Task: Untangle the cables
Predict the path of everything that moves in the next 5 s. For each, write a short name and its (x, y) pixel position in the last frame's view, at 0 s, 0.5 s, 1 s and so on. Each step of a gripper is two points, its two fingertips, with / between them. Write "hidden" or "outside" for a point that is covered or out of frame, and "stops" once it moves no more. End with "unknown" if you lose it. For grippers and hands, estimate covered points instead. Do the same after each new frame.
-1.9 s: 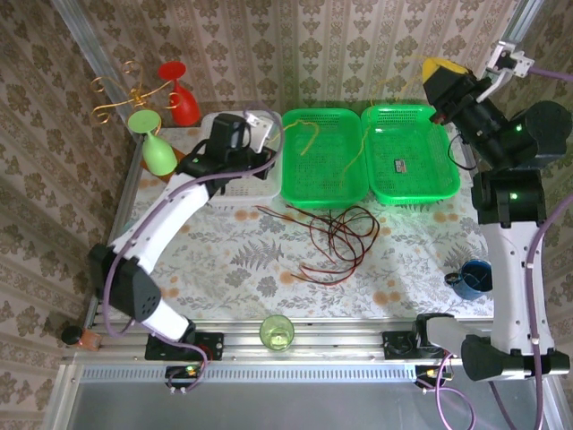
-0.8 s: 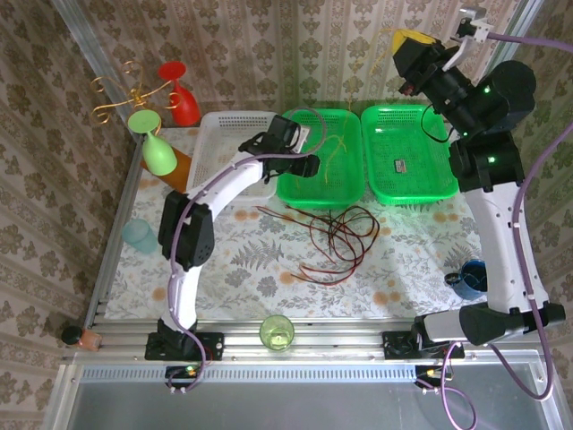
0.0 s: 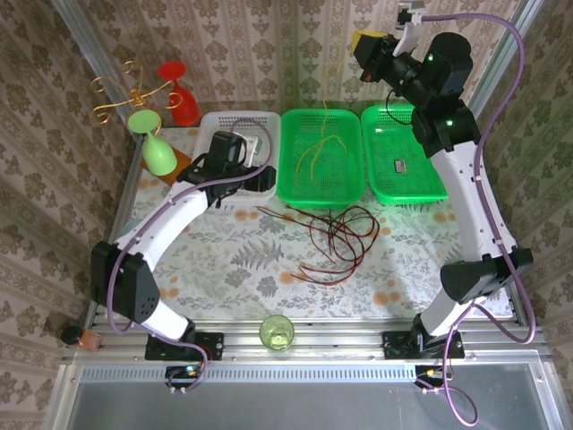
yellow cable: (325, 109) (322, 142) (321, 144) stops
black cable: (344, 236) (344, 236) (344, 236) (344, 236) (344, 236) (344, 236) (344, 236) (344, 234) (343, 231) (343, 228) (341, 221)
red cable: (355, 235) (355, 235) (355, 235) (355, 235) (355, 235) (355, 235) (355, 235) (353, 232) (352, 228) (350, 224) (347, 216)
robot's left gripper: (250, 172)/(271, 175) (245, 185)/(267, 188) (243, 194)/(265, 195) (243, 194)/(265, 197) (247, 210)/(269, 213) (247, 217)/(269, 220) (247, 217)/(269, 220) (247, 217)/(269, 220) (251, 210)/(273, 213) (280, 201)/(298, 203) (300, 192)/(312, 189)
robot's right gripper: (357, 34)/(357, 34) (335, 97)/(335, 97) (323, 170)/(323, 170) (321, 166)/(339, 164) (347, 199)/(366, 200) (335, 241)/(346, 241) (332, 250)/(340, 248) (335, 255)/(336, 255) (340, 238)/(340, 238) (338, 210)/(339, 210) (335, 200)/(335, 200)

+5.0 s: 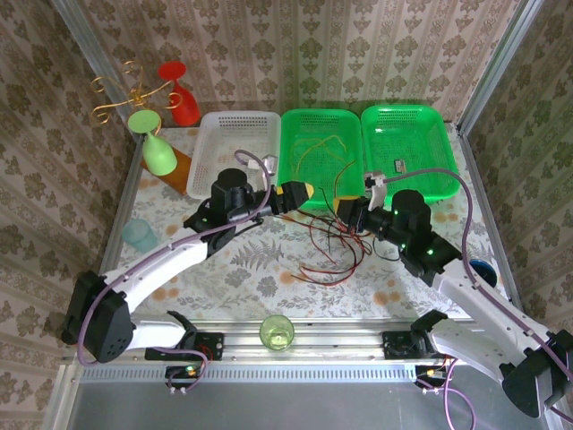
black cable: (341, 221) (340, 218) (340, 213) (339, 200) (328, 192) (302, 185) (252, 183) (212, 193) (210, 183) (211, 135) (219, 111)
red cable: (347, 216) (346, 212) (347, 210) (351, 206) (361, 198) (371, 193) (391, 187) (428, 193) (431, 194) (426, 179) (422, 165)
robot's left gripper: (300, 192)/(312, 190) (316, 195)/(326, 188) (330, 192)/(334, 185) (332, 185)/(333, 185) (309, 178)/(309, 178) (272, 174)/(272, 174) (214, 173)/(215, 173) (196, 180)/(196, 180) (196, 162)/(196, 162) (204, 103)/(205, 103) (199, 50)/(199, 50)
robot's right gripper: (335, 200)/(335, 200) (334, 194)/(335, 194) (336, 193)/(336, 193) (342, 191)/(342, 191) (365, 187)/(365, 187) (383, 186)/(383, 186) (410, 183)/(410, 183) (435, 190)/(436, 190) (438, 183)/(439, 183) (430, 162)/(430, 162) (427, 153)/(428, 154)

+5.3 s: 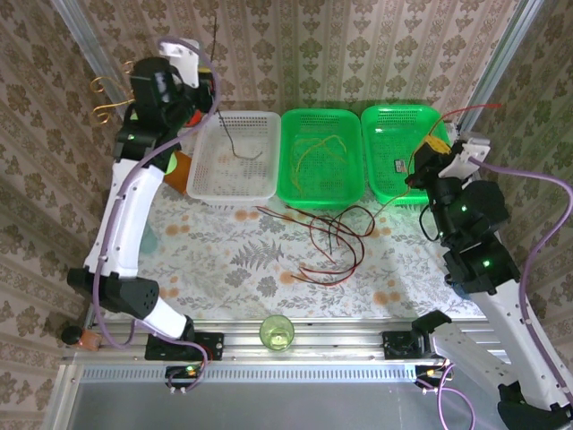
black cable: (226, 109) (237, 168) stops
red cable: (421, 159) (416, 142) (418, 127) (419, 103) (420, 94) (400, 138) (397, 162) (400, 170) stops
robot's left gripper: (211, 73)/(211, 73) (237, 150)/(237, 150) (247, 166)/(248, 166) (237, 150)/(252, 152) (243, 155)/(259, 158) (244, 171)/(262, 175) (239, 182)/(258, 185) (241, 184)/(261, 188) (254, 204)/(273, 210) (255, 224)/(273, 228) (246, 234)/(265, 237)
robot's right gripper: (427, 138)/(428, 138) (430, 110)/(431, 110) (428, 101)/(429, 101) (423, 73)/(423, 73) (433, 46)/(433, 46) (394, 131)/(395, 131) (394, 165)/(395, 164) (391, 152)/(412, 154) (377, 200)/(398, 205) (342, 252)/(353, 252) (313, 268)/(321, 265)

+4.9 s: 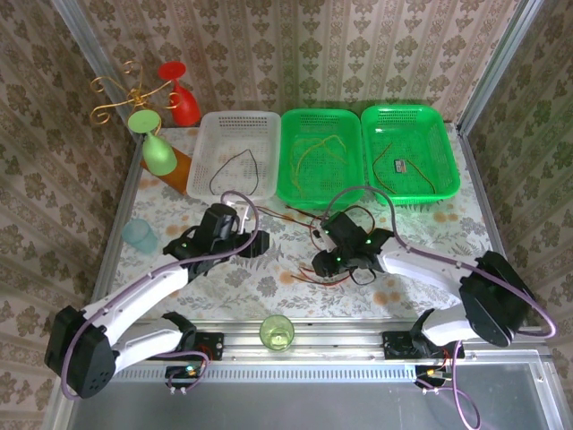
black cable: (319, 242) (319, 242) (319, 242) (319, 242) (318, 242) (315, 243) (305, 231) (301, 218) (299, 202) (299, 208) (300, 219)
red cable: (316, 244) (316, 244) (316, 244) (316, 244) (315, 244) (314, 245) (305, 233) (302, 219) (300, 205) (300, 210) (301, 220)
red cable: (331, 250) (331, 250) (331, 250) (331, 250) (331, 250) (331, 250) (334, 238) (334, 238) (334, 244) stops
robot's left gripper: (248, 234)/(266, 237) (243, 235)/(263, 238) (240, 236)/(260, 238) (238, 237)/(258, 239) (236, 237)/(256, 239) (227, 231)/(247, 232) (231, 199)/(251, 199) (237, 188)/(255, 188) (241, 183)/(258, 185) (274, 178)/(288, 181) (289, 174)/(301, 175)
robot's right gripper: (316, 267)/(324, 264) (304, 274)/(311, 271) (302, 278)/(309, 275) (304, 275)/(310, 273) (305, 275)/(309, 273) (309, 271)/(309, 271) (310, 214)/(310, 213) (307, 172)/(308, 172) (306, 141)/(306, 141) (305, 181)/(306, 181) (306, 182)/(306, 182)

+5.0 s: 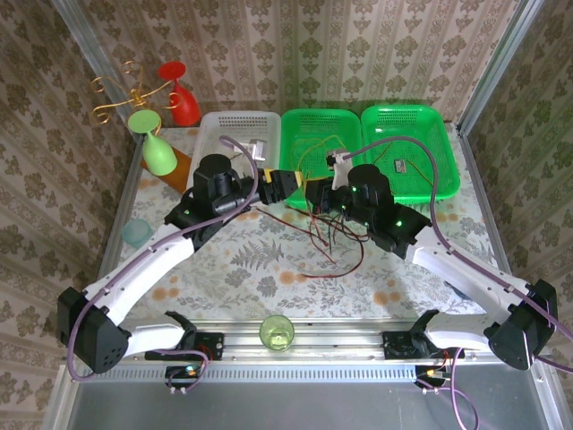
black cable: (300, 219) (299, 218) (298, 217) (297, 217) (281, 208) (264, 200) (248, 192) (244, 187) (219, 226) (223, 228) (232, 232)
red cable: (301, 220) (300, 220) (300, 219) (299, 219) (305, 209) (311, 199) (317, 189) (345, 185) (418, 215) (430, 205) (414, 122)
robot's left gripper: (289, 174)/(301, 175) (296, 172)/(303, 173) (297, 176)/(303, 176) (302, 174)/(302, 174) (286, 173)/(286, 173) (227, 166)/(227, 166) (184, 168)/(184, 168) (148, 177)/(148, 177) (136, 180)/(137, 180) (172, 180)/(172, 180) (185, 192)/(185, 192)
robot's right gripper: (306, 182)/(306, 182) (304, 183)/(304, 183) (304, 183)/(305, 182) (304, 182)/(305, 182) (325, 172)/(325, 172) (375, 161)/(375, 162) (402, 160)/(403, 160) (433, 158)/(433, 158) (460, 159)/(461, 159) (469, 123)/(470, 123) (468, 25)/(469, 25)

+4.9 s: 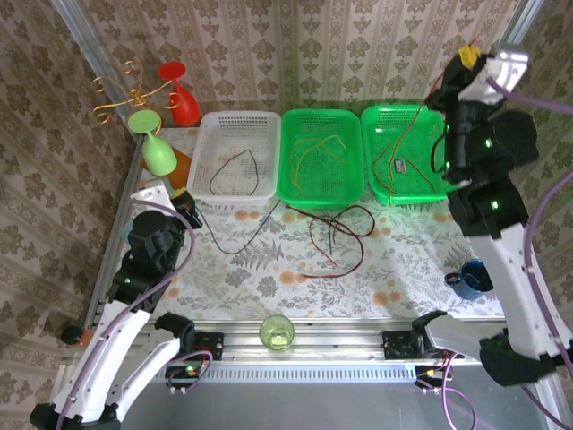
black cable: (232, 231) (232, 233) (231, 234) (232, 235) (233, 236) (232, 231) (226, 206) (220, 181) (224, 148) (219, 112) (217, 101)
red cable: (411, 130) (425, 100) (422, 116) (396, 164) (399, 172) (397, 166) stops
robot's left gripper: (184, 190)/(184, 190) (183, 197)/(183, 197) (185, 198)/(185, 198) (188, 199)/(189, 199) (192, 201)/(192, 201) (193, 199)/(193, 199) (191, 180)/(192, 180) (189, 129)/(189, 129) (195, 67)/(195, 67) outside outside
robot's right gripper: (468, 48)/(469, 48) outside (446, 62)/(447, 63) (420, 136)/(420, 136) (422, 167)/(422, 167) (418, 160)/(435, 168) (402, 163)/(424, 174) (392, 174)/(413, 187) (387, 176)/(407, 190) stops

